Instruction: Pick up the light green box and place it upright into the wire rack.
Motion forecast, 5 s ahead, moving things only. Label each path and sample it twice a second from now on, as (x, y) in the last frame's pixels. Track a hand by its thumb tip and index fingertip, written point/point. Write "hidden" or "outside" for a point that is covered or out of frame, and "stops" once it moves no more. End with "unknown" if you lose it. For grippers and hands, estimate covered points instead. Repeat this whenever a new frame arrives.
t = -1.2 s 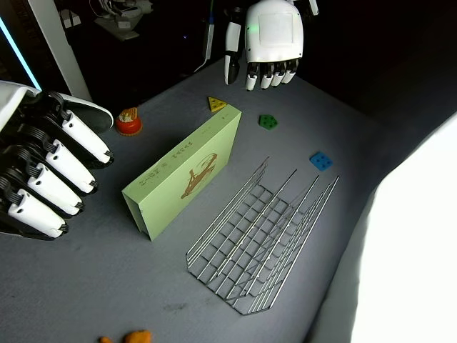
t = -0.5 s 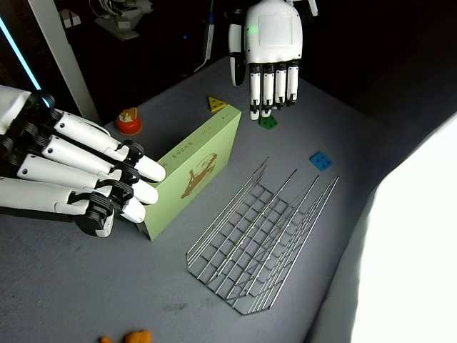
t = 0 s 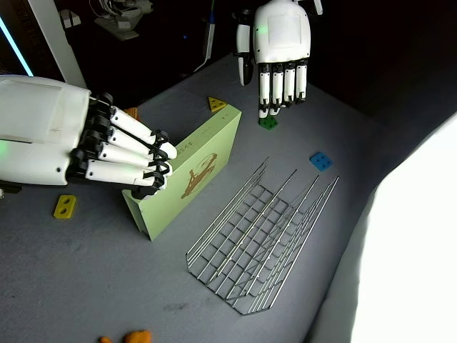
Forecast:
left robot hand: (118, 129)/(175, 154) (159, 111)/(217, 126) (172, 109)/(235, 138) (185, 105)/(249, 141) (192, 96)/(253, 137) (189, 102)/(253, 135) (184, 127)/(249, 132) (184, 130)/(236, 134) (184, 133)/(223, 136) (186, 134)/(215, 135) (193, 119)/(228, 120)
right robot hand: (243, 84)/(262, 117) (252, 85)/(273, 120) (248, 85)/(273, 123) (245, 85)/(273, 125) (240, 84)/(273, 126) (233, 83)/(274, 126) (232, 82)/(275, 126) (233, 83)/(275, 126) stops

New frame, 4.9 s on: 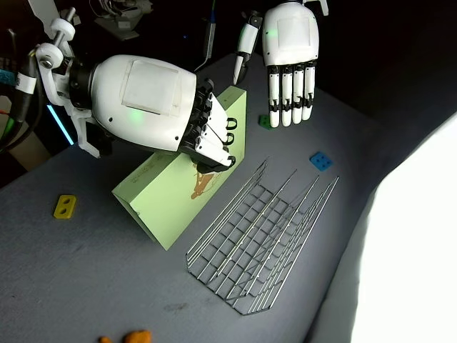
light green box: (186, 167) (196, 150) (216, 159) (225, 175) (225, 183) (232, 187) (238, 191) (238, 201) (241, 202) (246, 205) (246, 205)
left robot hand: (191, 125)/(226, 126) (200, 96)/(236, 96) (222, 96)/(263, 94) (232, 116)/(275, 111) (233, 131)/(273, 126) (239, 142)/(275, 141) (244, 154)/(277, 155) (245, 166)/(278, 170) (244, 166)/(288, 173) (242, 158)/(305, 174) (224, 141)/(288, 171)

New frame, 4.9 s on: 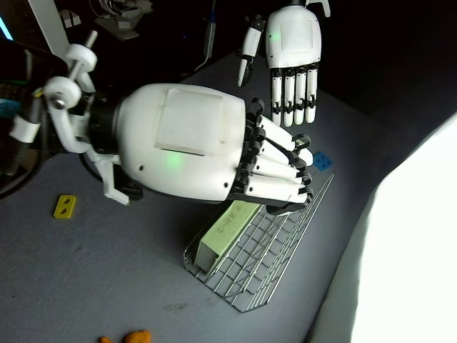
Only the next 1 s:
left robot hand: (239, 139)/(310, 160) (165, 150)/(201, 215) (121, 145)/(121, 198)
right robot hand: (240, 86)/(276, 126) (235, 87)/(266, 119) (239, 86)/(268, 100)

